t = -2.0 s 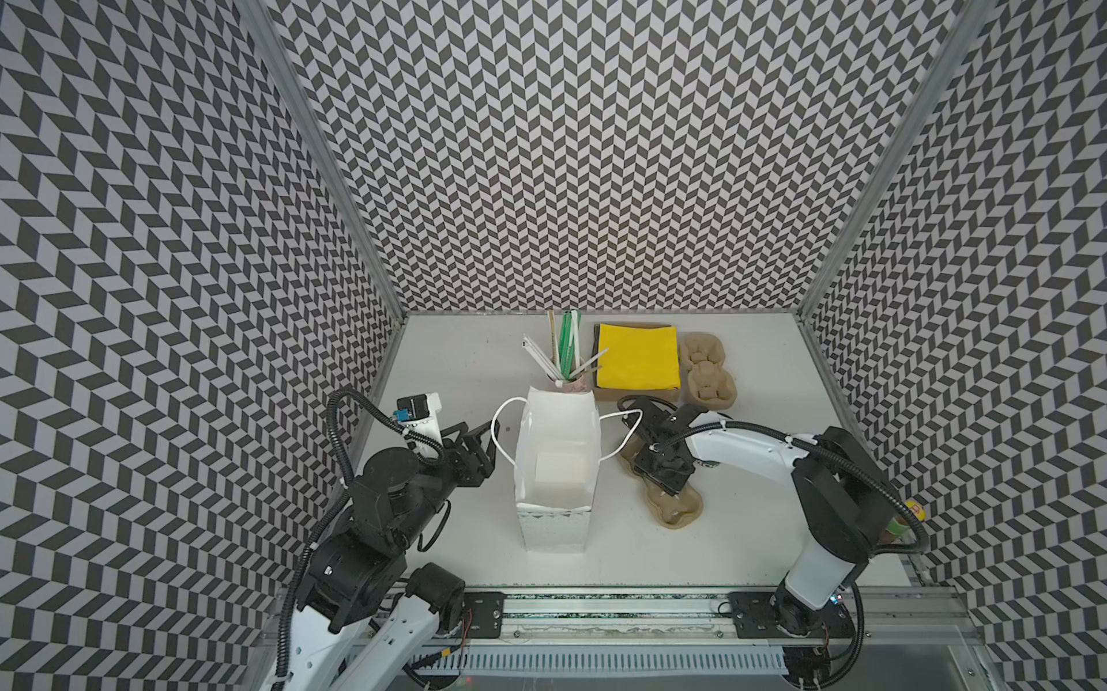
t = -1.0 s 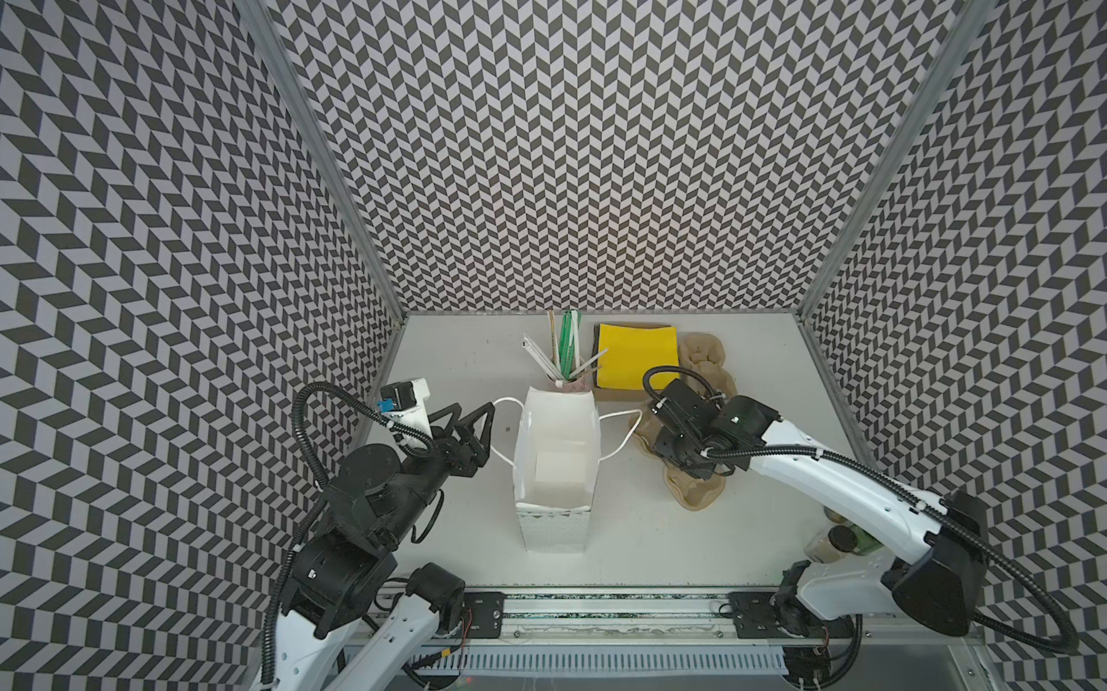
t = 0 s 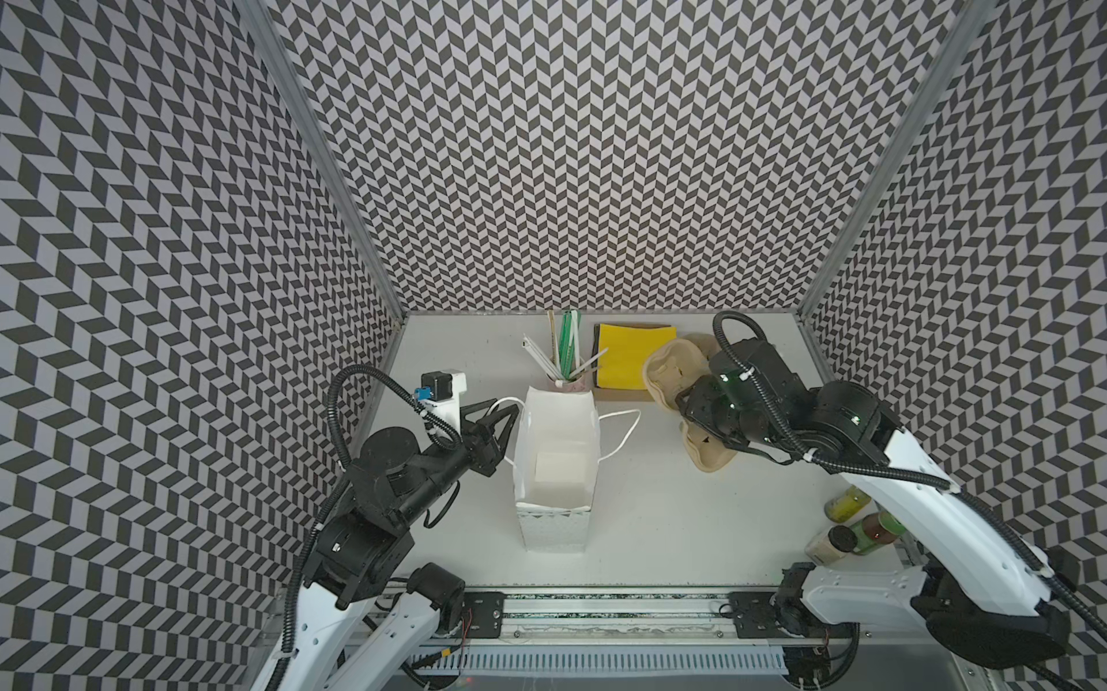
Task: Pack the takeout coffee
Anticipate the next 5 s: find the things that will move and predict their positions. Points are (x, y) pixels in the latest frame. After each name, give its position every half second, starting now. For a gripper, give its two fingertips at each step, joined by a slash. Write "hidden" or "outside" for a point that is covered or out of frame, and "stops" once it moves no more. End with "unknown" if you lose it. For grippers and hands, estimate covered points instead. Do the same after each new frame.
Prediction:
white paper bag: (557, 468) (555, 466) (553, 462) (552, 458) (555, 453) (583, 457) (606, 460) (608, 465) (595, 472) (585, 477) (583, 477)
brown pulp cup carrier: (690, 406) (667, 395) (636, 388) (617, 377) (648, 351) (656, 359) (659, 373) (646, 391) (623, 413) (601, 428) (587, 417)
left gripper: (498, 399)/(519, 406) (502, 401)/(512, 402) (495, 396)/(504, 398) (498, 387)/(505, 389) (539, 363)/(546, 366) (566, 371)/(574, 374) (585, 385)/(594, 388) (578, 401)/(586, 404) (552, 418)/(560, 422) (534, 434)/(541, 438) (530, 445)/(537, 448)
right gripper: (676, 399)/(681, 408) (652, 389)/(657, 398) (621, 382)/(625, 391) (603, 372)/(606, 380) (634, 347)/(638, 356) (644, 354)/(648, 363) (647, 368)/(651, 376) (633, 386)/(637, 394) (608, 407)/(612, 414) (583, 421)/(586, 428) (571, 412)/(575, 419)

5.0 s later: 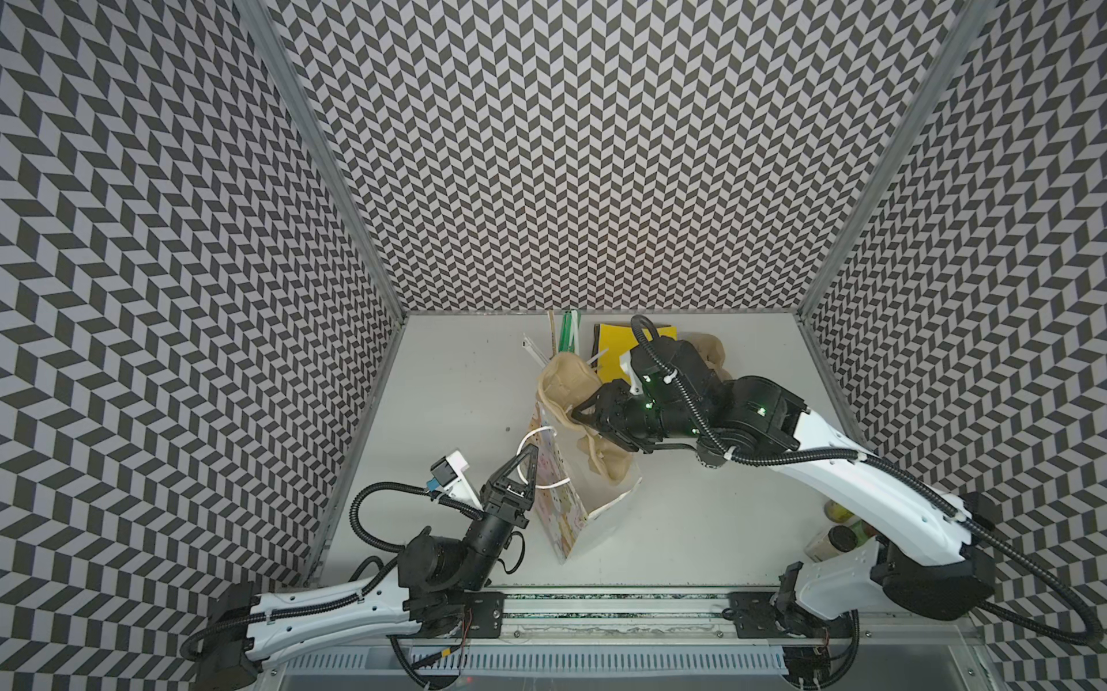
white paper bag: (583, 477) (590, 480) (597, 480) (605, 479) (611, 479) (619, 480) (623, 478) (629, 469) (639, 472) stops
brown pulp cup carrier: (586, 416) (586, 439) (599, 439) (604, 447) (606, 454) (618, 456) (621, 451) (624, 427) (635, 435) stops
left gripper: (529, 446)/(536, 449) (526, 446)/(533, 449) (527, 451)/(536, 455) (528, 454)/(536, 457) (531, 456)/(540, 460) (536, 460)/(543, 463) (540, 459)/(547, 463) (549, 456)/(556, 460) (560, 460)/(567, 463) stops
right gripper: (571, 411)/(574, 418) (571, 430)/(574, 437) (582, 431)/(585, 438) (589, 441)/(593, 448) (596, 449)/(601, 456) (606, 451)/(611, 458) (609, 446)/(615, 453) (615, 424)/(622, 431) (629, 434)/(636, 441) (632, 441)/(639, 448) (634, 445)/(641, 452)

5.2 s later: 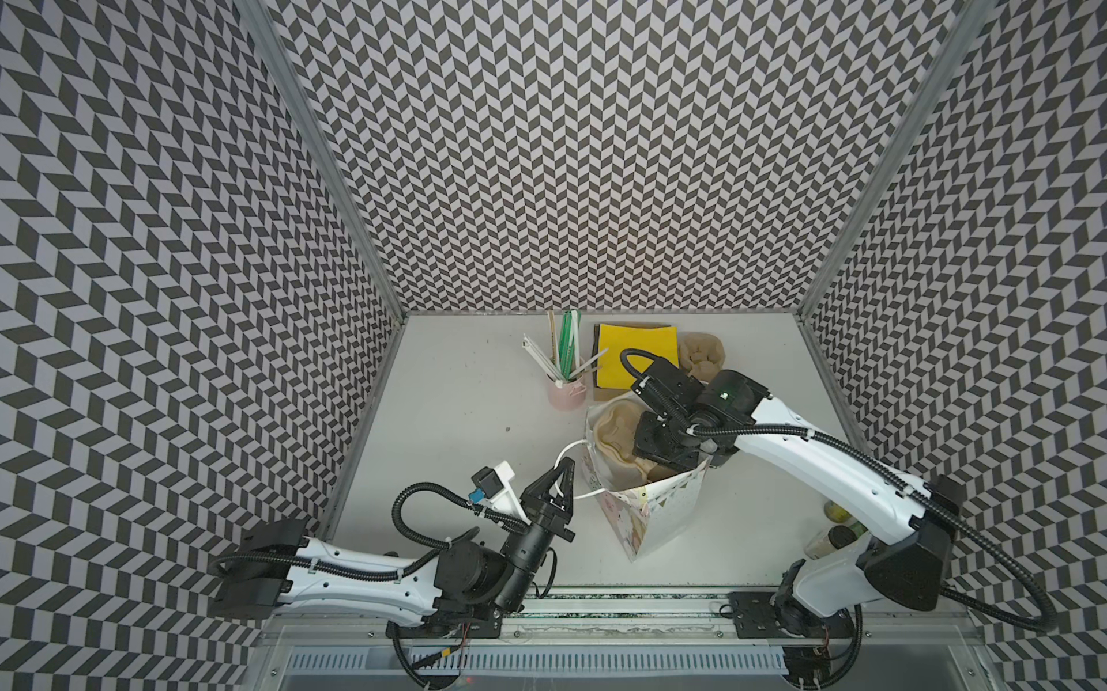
brown pulp cup carrier: (637, 444) (637, 444) (637, 444) (639, 444) (642, 444) (639, 454) (631, 471) (623, 474) (618, 475) stops
left gripper: (567, 458)/(574, 461) (566, 456)/(573, 459) (566, 454)/(574, 458) (569, 454)/(576, 458) (573, 454)/(580, 457) (574, 452)/(581, 455) (574, 451)/(581, 454) (572, 446)/(578, 449) (569, 431)/(576, 435) stops
right gripper: (635, 446)/(642, 453) (635, 446)/(642, 453) (633, 446)/(640, 453) (633, 445)/(641, 452) (632, 443)/(644, 451) (629, 430)/(637, 445) (622, 398)/(622, 424) (634, 360)/(637, 395) (667, 351)/(672, 386) (679, 386)/(685, 419) (656, 423)/(673, 457)

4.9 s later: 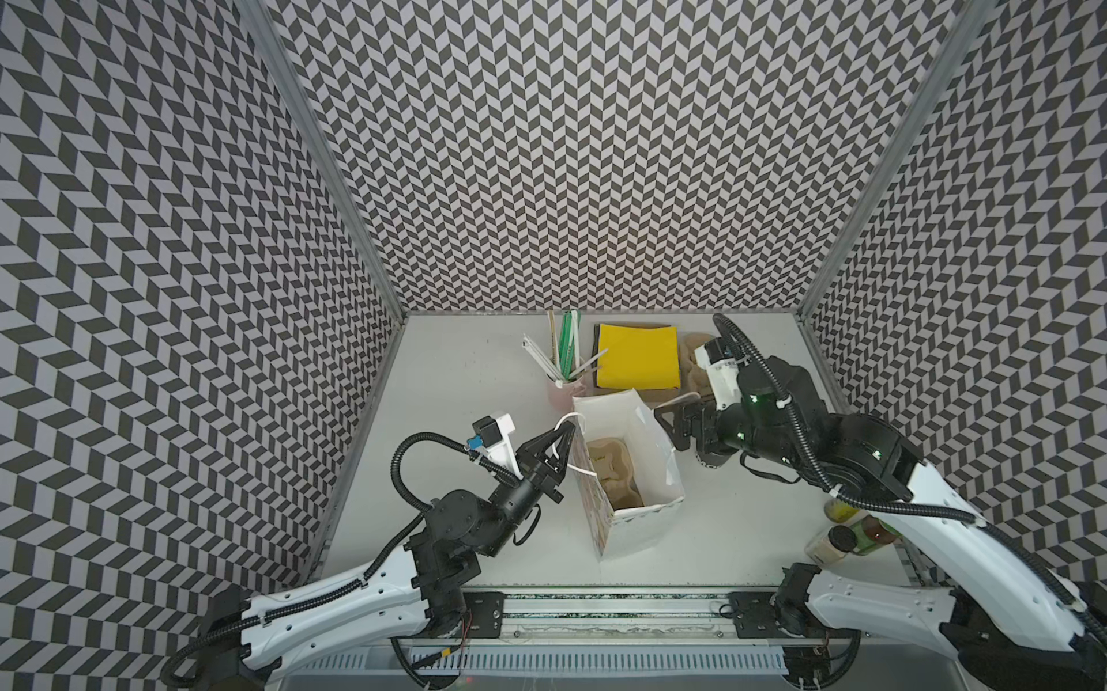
white paper bag: (626, 470) (626, 470) (624, 468) (623, 451) (627, 426) stops
brown pulp cup carrier: (614, 475) (614, 475) (614, 474) (613, 458) (615, 433) stops
left gripper: (567, 422)/(574, 425) (569, 430)/(576, 434) (570, 429)/(577, 432) (574, 415)/(582, 417) (559, 389)/(577, 394) (533, 378)/(564, 385) (509, 373)/(549, 380) (480, 381)/(535, 388) (471, 384)/(528, 390) stops
right gripper: (659, 415)/(675, 449) (649, 447)/(669, 480) (648, 463)/(664, 492) (653, 442)/(660, 465) (654, 420)/(659, 438) (652, 400)/(660, 423) (654, 371)/(666, 405) (687, 367)/(695, 404) (709, 385)/(709, 418) (706, 405)/(705, 436) (706, 410)/(705, 442)

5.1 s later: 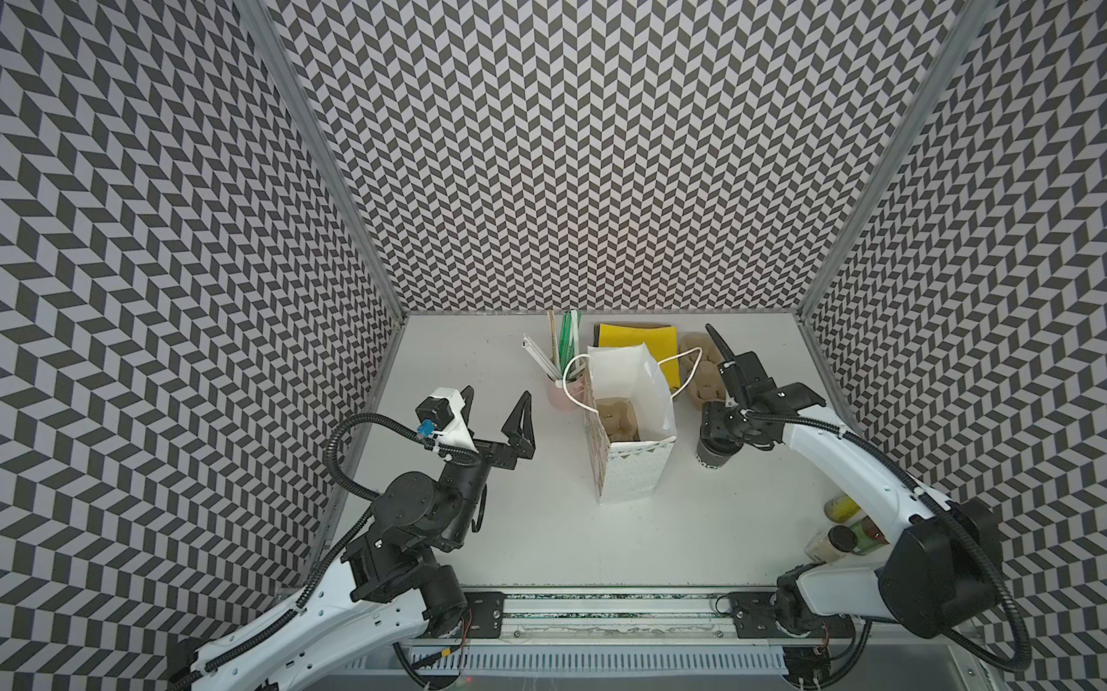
right gripper: (706, 411)/(706, 444) (701, 410)/(702, 443) (696, 409)/(698, 442) (692, 401)/(694, 434) (700, 385)/(698, 415) (703, 389)/(710, 418) (698, 402)/(723, 424) (692, 410)/(728, 424) (687, 416)/(728, 423) (687, 422)/(728, 429) (687, 426)/(728, 433)

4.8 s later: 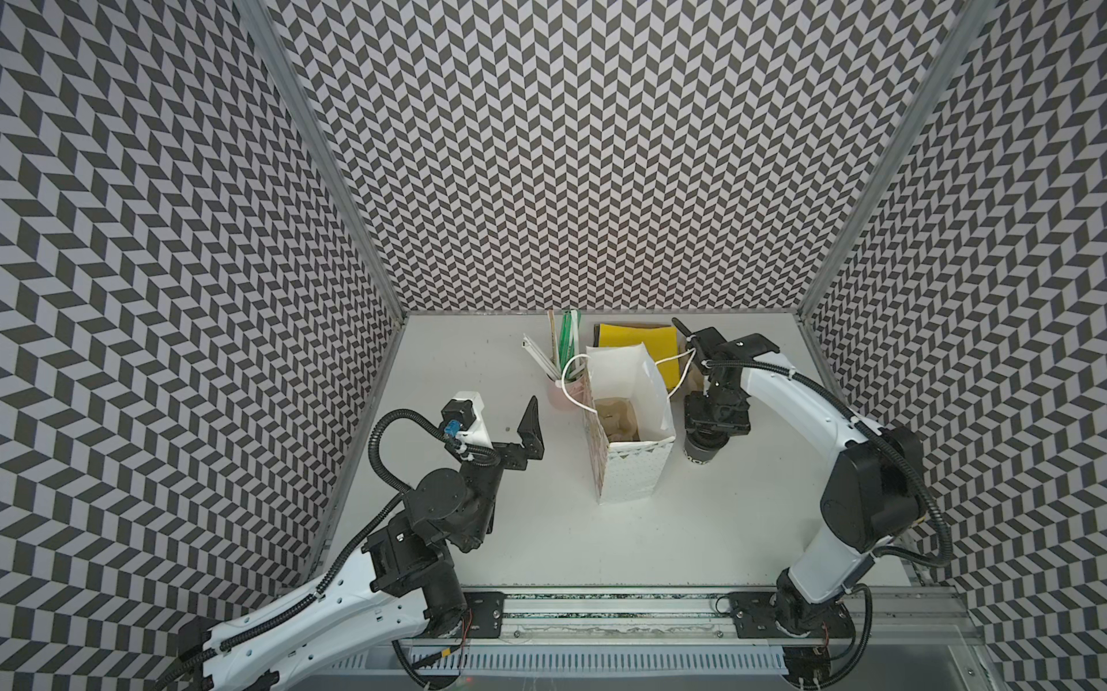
black lidded coffee cup: (706, 437) (706, 437) (713, 441) (715, 407) (709, 387) (691, 387) (666, 395) (637, 409) (631, 415) (628, 423) (628, 430)
right gripper: (687, 425)/(728, 432) (688, 427)/(728, 434) (695, 428)/(735, 437) (715, 386)/(729, 422) (722, 361)/(720, 414) (710, 360)/(707, 416) (680, 367)/(683, 422) (638, 380)/(650, 430) (619, 394)/(643, 434) (609, 411)/(647, 432) (612, 420)/(650, 435)

